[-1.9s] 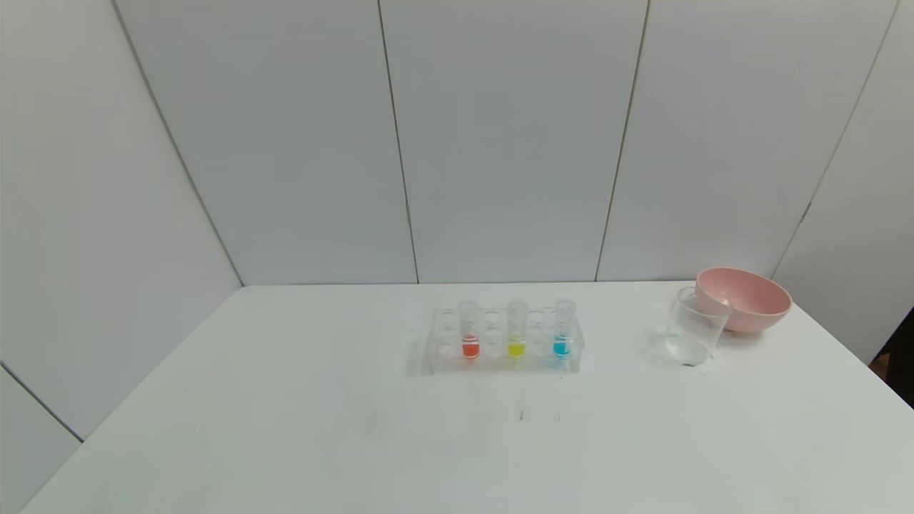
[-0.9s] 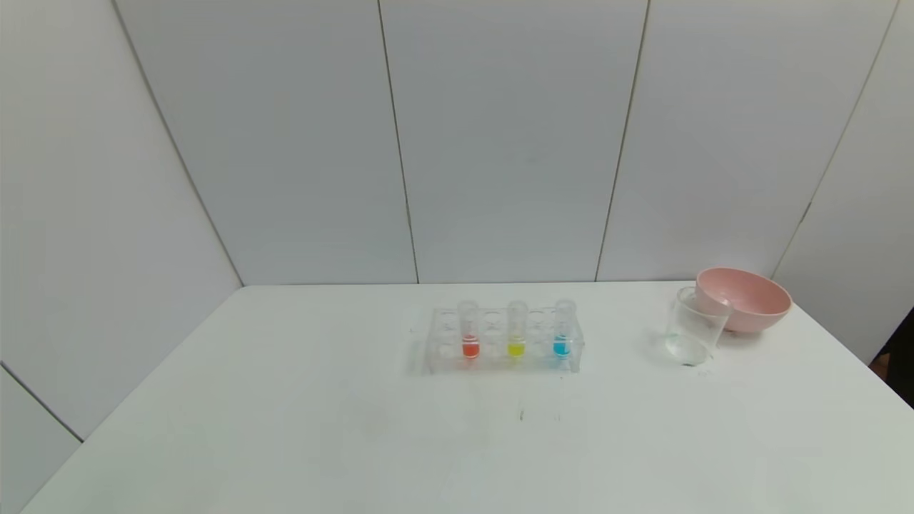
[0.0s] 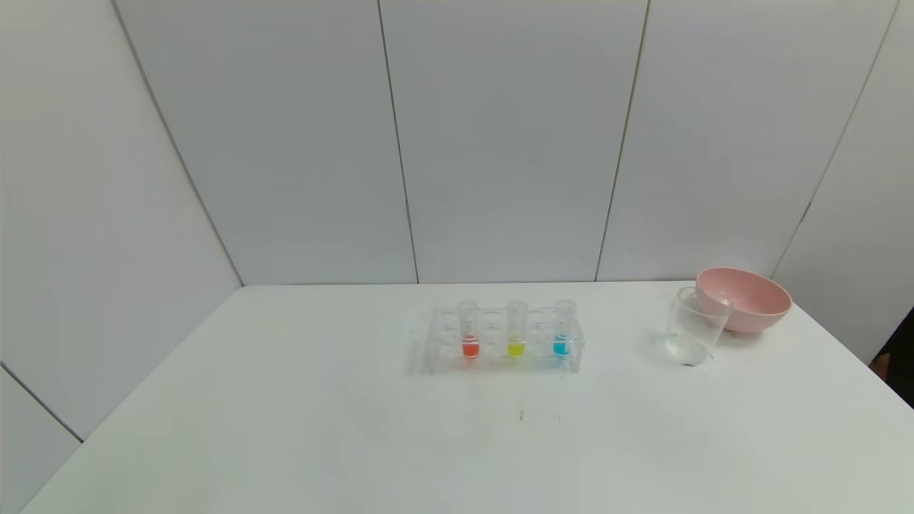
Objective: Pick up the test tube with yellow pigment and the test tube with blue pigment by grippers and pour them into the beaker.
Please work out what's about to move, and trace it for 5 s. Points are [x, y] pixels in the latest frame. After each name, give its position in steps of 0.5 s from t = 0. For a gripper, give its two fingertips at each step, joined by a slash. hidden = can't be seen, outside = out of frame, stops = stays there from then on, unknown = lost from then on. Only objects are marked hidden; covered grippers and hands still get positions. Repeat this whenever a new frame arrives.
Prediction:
robot's right gripper: outside [799, 363]/[882, 358] [665, 371]/[753, 360] [546, 407]/[641, 394] [479, 428]/[567, 413] [482, 374]/[554, 365] [480, 341]/[545, 334] [484, 325]/[543, 319] [486, 314]/[543, 310] [496, 314]/[527, 312] [502, 314]/[520, 312]

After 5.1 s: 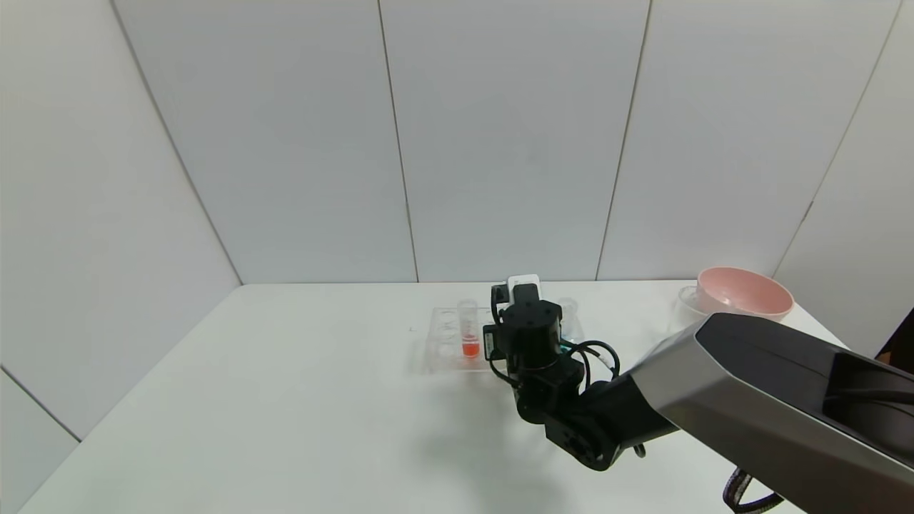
test tube with yellow pigment: hidden hidden hidden [571, 310] [675, 304] [783, 295] [819, 286] [816, 287] [812, 285] [807, 282] [799, 283]
robot's right gripper: [502, 313]/[520, 311] [503, 282]/[522, 281] [508, 269]/[528, 267] [527, 289]/[547, 284] [637, 290]/[652, 283] [760, 282]/[769, 273] [791, 276]/[799, 267] [777, 283]/[785, 273] [776, 289]/[784, 279] [774, 291]/[782, 279] [764, 291]/[771, 277]

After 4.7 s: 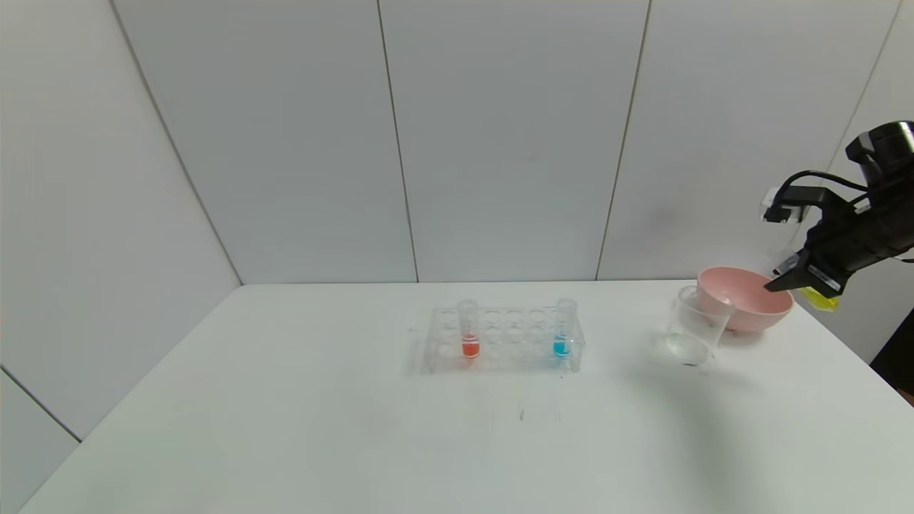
test tube with yellow pigment: [805, 281] [794, 284] [783, 287] [775, 289] [775, 291] [775, 293] [778, 290] [784, 283] [782, 279] [778, 276] [759, 267]
robot's right gripper: [770, 289]/[777, 276] [761, 295]/[767, 280] [758, 300]/[762, 285] [749, 305]/[752, 289] [752, 307]/[755, 290] [752, 307]/[755, 290] [754, 306]/[756, 289] [765, 296]/[766, 278] [765, 293]/[762, 274] [764, 290]/[761, 272] [731, 278]/[733, 261]

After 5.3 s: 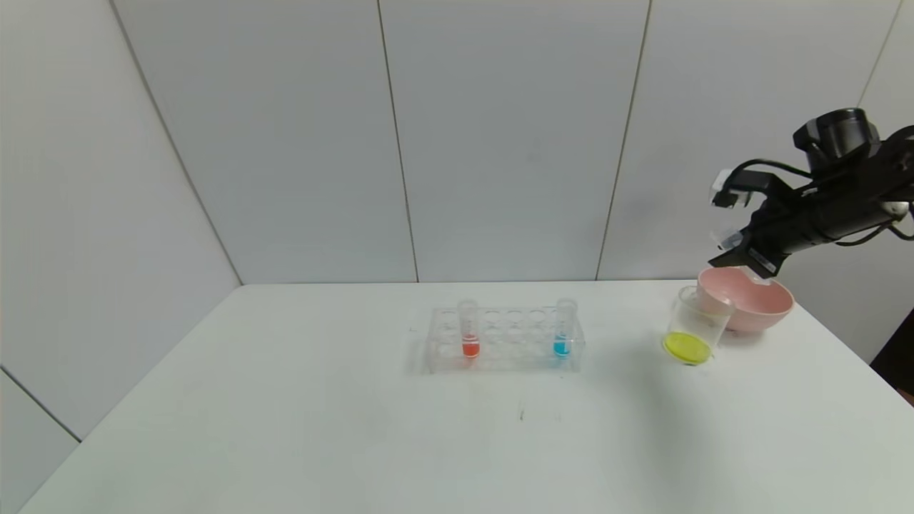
test tube with yellow pigment: [743, 257] [752, 217] [783, 230] [823, 259] [806, 264] [766, 274] [743, 284] [745, 295] [753, 300] stops
robot's right gripper: [714, 262]/[722, 249] [724, 202]/[738, 199] [748, 223]/[764, 220] [809, 256]/[826, 254] [775, 242]/[790, 241] [731, 248]/[745, 247] [717, 254]/[745, 253] [718, 238]/[757, 236] [733, 251]/[781, 248] [715, 316]/[771, 311] [647, 349]/[718, 344]

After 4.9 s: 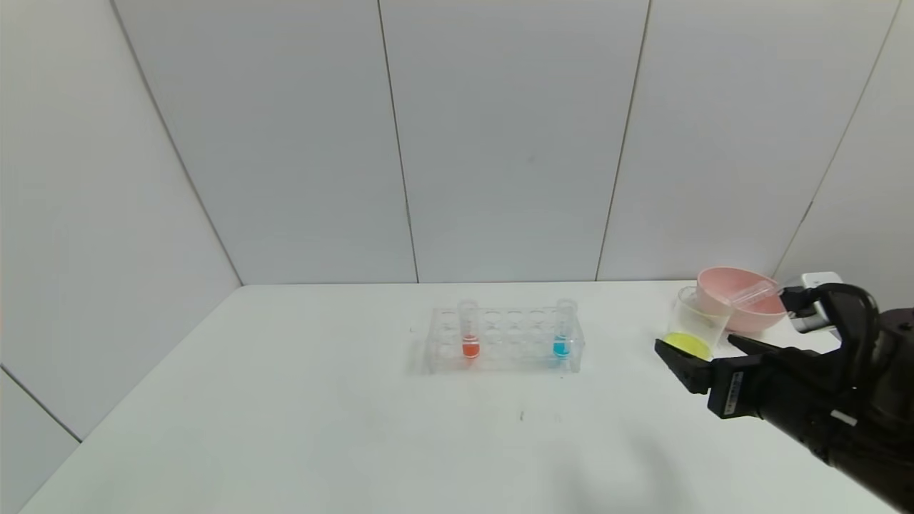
test tube with blue pigment: [564, 330] [564, 330] [564, 330] [564, 330] [564, 330] [564, 330] [564, 330] [567, 306] [572, 295] [599, 313] [715, 336]
robot's right gripper: [659, 346]/[729, 341] [581, 352]/[654, 345] [549, 336]/[615, 332] [539, 322]/[599, 316] [532, 317]/[589, 312] [541, 315]/[575, 312] [550, 314]/[566, 313] [555, 289]/[572, 287] [562, 275]/[580, 273] [588, 299]/[602, 293] [706, 321]/[715, 314]

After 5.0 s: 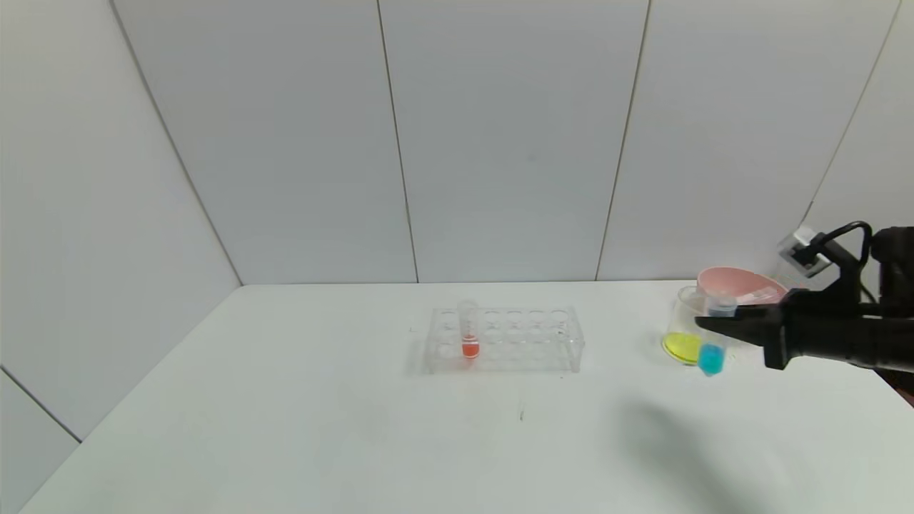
test tube with blue pigment: [715, 336] [807, 325] [814, 315] [815, 305] [793, 293] [773, 282] [767, 281] [765, 282] [767, 286] [772, 287] [780, 284]
robot's right gripper: [706, 321]/[715, 314] [796, 315]/[799, 304] [820, 294]/[823, 283] [792, 302]/[795, 290] [768, 295]/[772, 282] [750, 284]/[753, 270] [744, 284]/[747, 270] [742, 286]/[746, 271] [743, 293]/[746, 278] [752, 295]/[753, 279] [757, 292]/[757, 276]

